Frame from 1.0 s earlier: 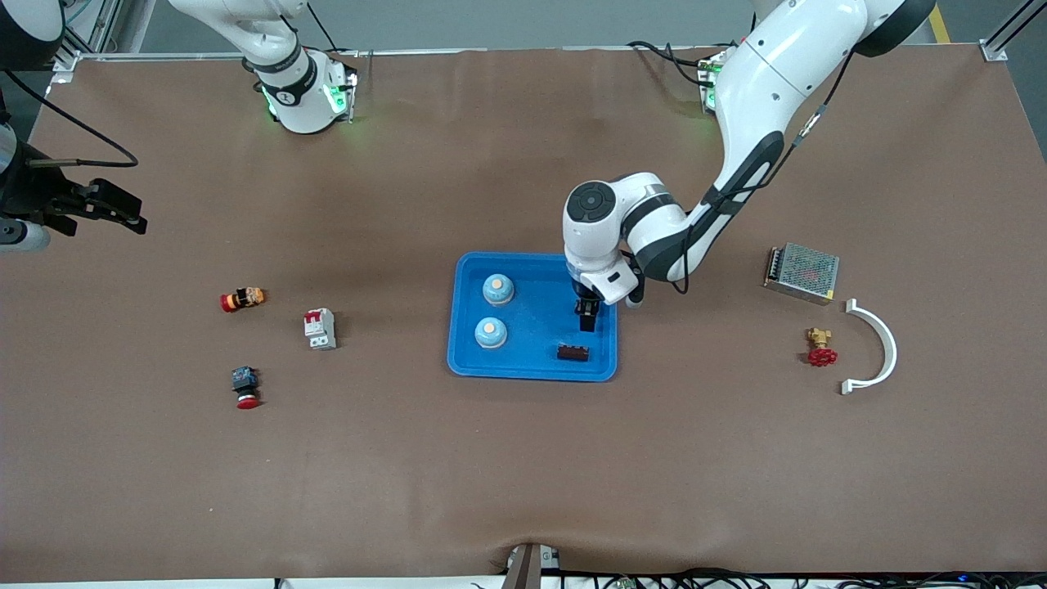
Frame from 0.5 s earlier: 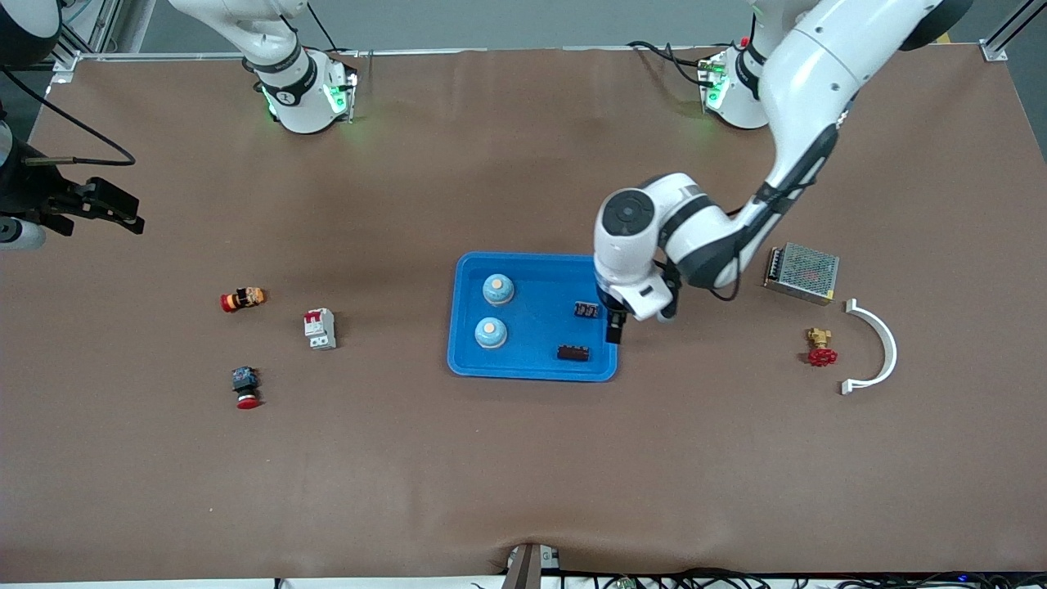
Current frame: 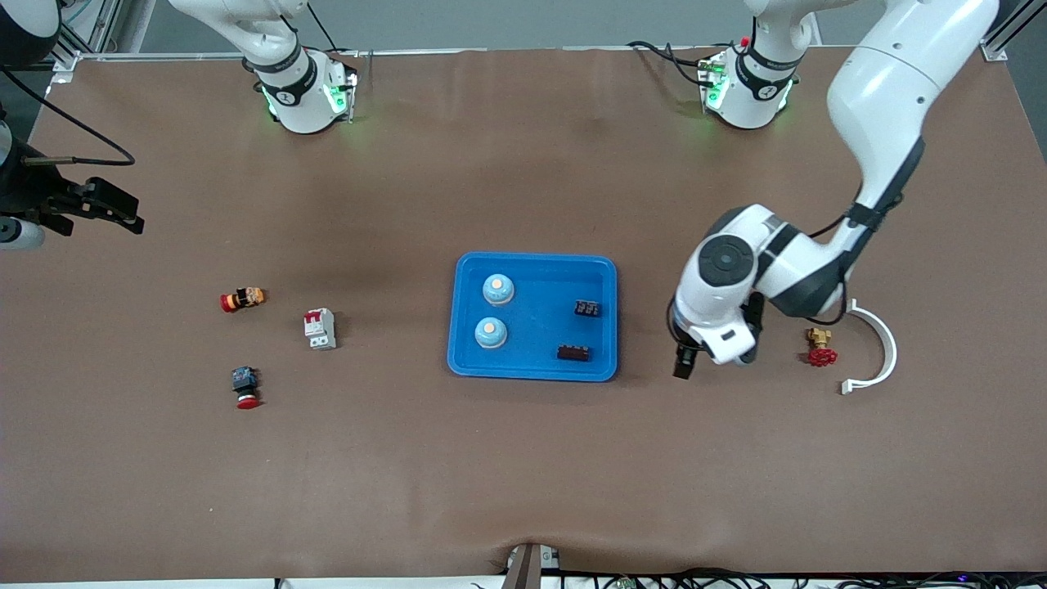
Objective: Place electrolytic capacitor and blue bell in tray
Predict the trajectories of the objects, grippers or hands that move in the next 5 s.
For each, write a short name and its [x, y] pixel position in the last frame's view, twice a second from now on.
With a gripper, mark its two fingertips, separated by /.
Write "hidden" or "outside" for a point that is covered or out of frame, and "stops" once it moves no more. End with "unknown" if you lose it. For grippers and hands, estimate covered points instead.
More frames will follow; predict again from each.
robot's left gripper: [681, 369]/[690, 326] [740, 386]/[756, 346] [791, 398]/[816, 363] [805, 412]/[831, 379] [794, 421]/[821, 390] [808, 405]/[840, 372] [829, 359]/[869, 325] [857, 308]/[906, 278] [877, 256]/[938, 235] [893, 196]/[962, 183] [891, 181]/[957, 187]

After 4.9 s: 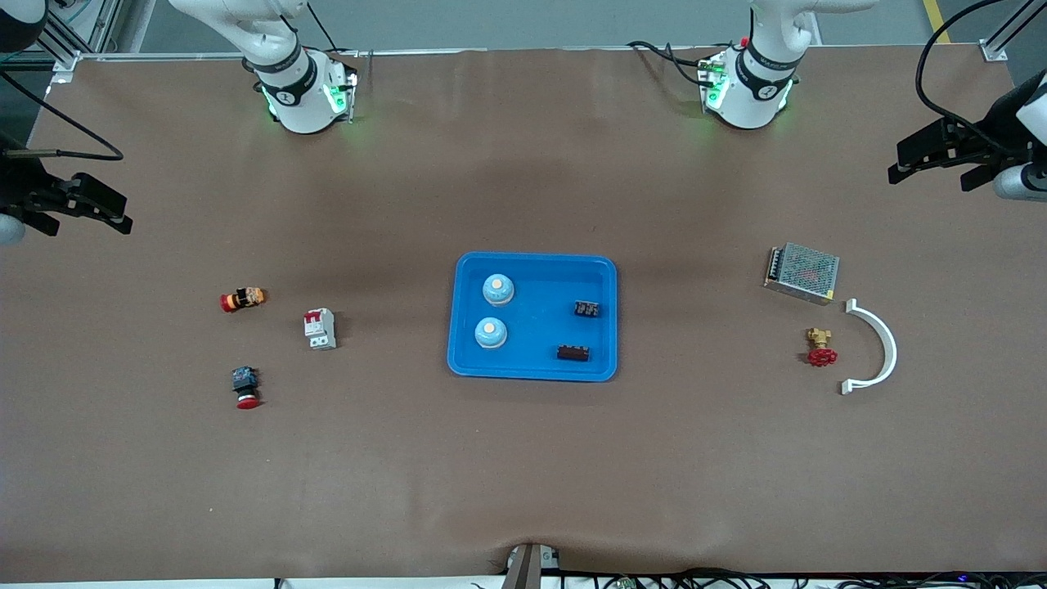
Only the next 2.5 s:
robot's left gripper: [891, 180]/[958, 186] [902, 185]/[973, 190] [909, 183]/[983, 189] [922, 183]/[998, 189] stops

